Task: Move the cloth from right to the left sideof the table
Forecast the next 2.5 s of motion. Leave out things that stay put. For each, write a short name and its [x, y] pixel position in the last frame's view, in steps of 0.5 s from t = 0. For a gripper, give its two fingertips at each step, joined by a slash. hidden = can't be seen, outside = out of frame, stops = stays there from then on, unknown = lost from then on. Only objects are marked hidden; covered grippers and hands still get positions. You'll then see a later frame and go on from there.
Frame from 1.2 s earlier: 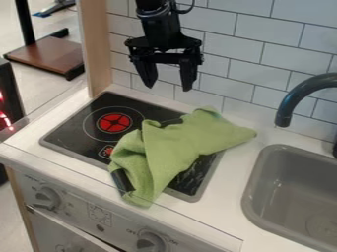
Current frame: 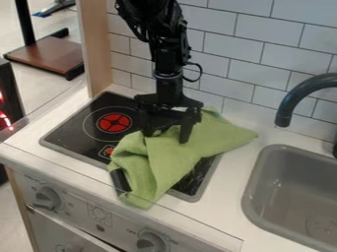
green cloth: [173, 150] [173, 146] [173, 142] [155, 132] [132, 125] [124, 122]
black robot gripper: [148, 138]/[183, 143] [151, 136]/[185, 140] [155, 133]/[187, 138] [137, 124]/[168, 128] [112, 118]/[144, 120] [103, 116]/[135, 117]

